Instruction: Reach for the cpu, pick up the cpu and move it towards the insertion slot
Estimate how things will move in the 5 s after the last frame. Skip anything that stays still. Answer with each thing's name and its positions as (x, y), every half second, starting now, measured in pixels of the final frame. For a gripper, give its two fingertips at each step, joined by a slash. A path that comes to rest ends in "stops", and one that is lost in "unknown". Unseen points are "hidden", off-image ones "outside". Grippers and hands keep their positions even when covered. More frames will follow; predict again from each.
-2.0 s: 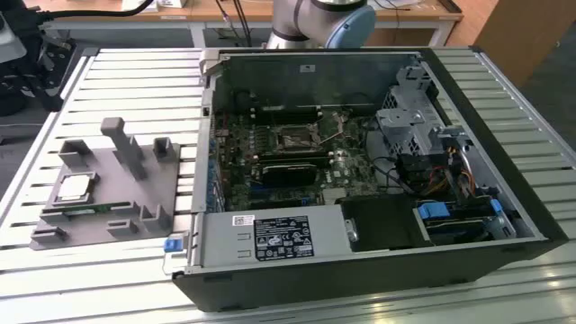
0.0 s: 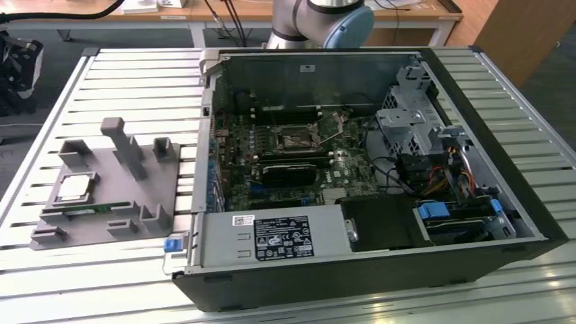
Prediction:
gripper: (30, 106)/(29, 106) (41, 110)/(20, 111) (52, 113)/(13, 115) (60, 116)/(8, 119) (66, 119)/(6, 122) (68, 124)/(5, 127) (69, 129)/(7, 132) (72, 134)/(11, 137) (74, 138)/(14, 141) (76, 142)/(17, 145) (79, 146)/(20, 149)

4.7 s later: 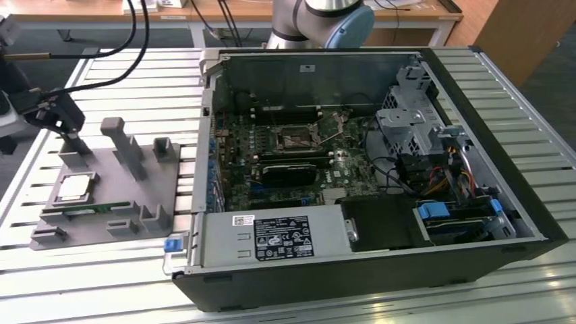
gripper: (77, 144)/(18, 146) (80, 148)/(22, 150) (82, 152)/(25, 155) (84, 156)/(27, 159) (86, 160)/(30, 163) (88, 164)/(33, 167) (89, 168)/(35, 171) (89, 172)/(41, 175) (91, 175)/(44, 178) (92, 178)/(50, 181) (93, 181)/(51, 184)

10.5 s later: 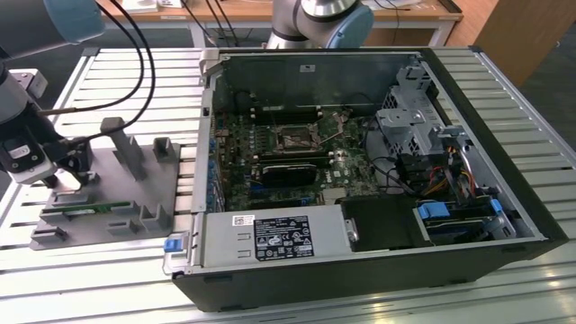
silver square CPU: (68, 181) (66, 180) (65, 179) (64, 178) (63, 177) (62, 176) (61, 175) stops
gripper: (87, 179)/(59, 182) (86, 178)/(58, 181) (85, 177)/(57, 180) (84, 176)/(56, 179) (84, 176)/(55, 178) (83, 174)/(54, 177) (82, 173)/(53, 176) stops

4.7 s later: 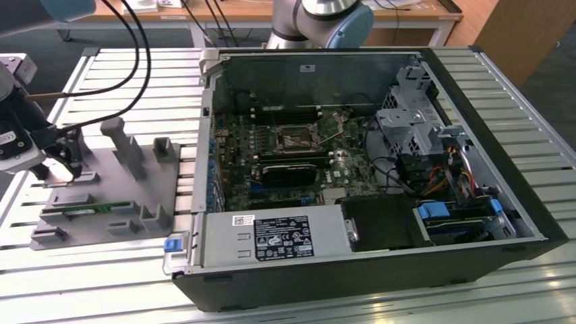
silver square CPU: (59, 172) (57, 171) (57, 170) (56, 169) (55, 169) (54, 167) (52, 167) (51, 165) (50, 164) stops
gripper: (79, 171)/(50, 173) (79, 170)/(50, 172) (78, 169)/(49, 171) (77, 168)/(48, 171) (77, 168)/(47, 170) (76, 166)/(46, 169) (75, 165)/(45, 168) (74, 164)/(44, 167) (72, 163)/(42, 165) stops

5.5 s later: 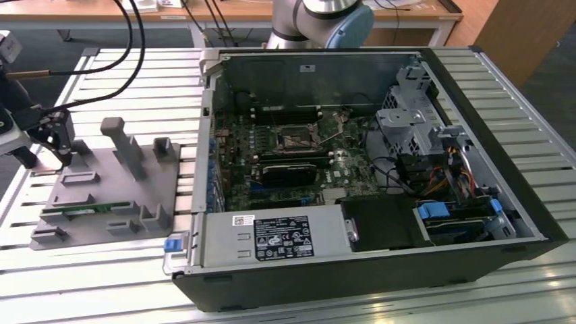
silver square CPU: (46, 160) (44, 159) (43, 157) (41, 155) (39, 154) (37, 152) (35, 149) (33, 147) (32, 146) stops
gripper: (69, 159)/(38, 161) (68, 158)/(37, 160) (66, 156)/(35, 158) (64, 153)/(33, 156) (63, 151)/(31, 154) (61, 149)/(28, 151) (58, 146)/(26, 149) (57, 144)/(24, 147) (56, 143)/(23, 145) stops

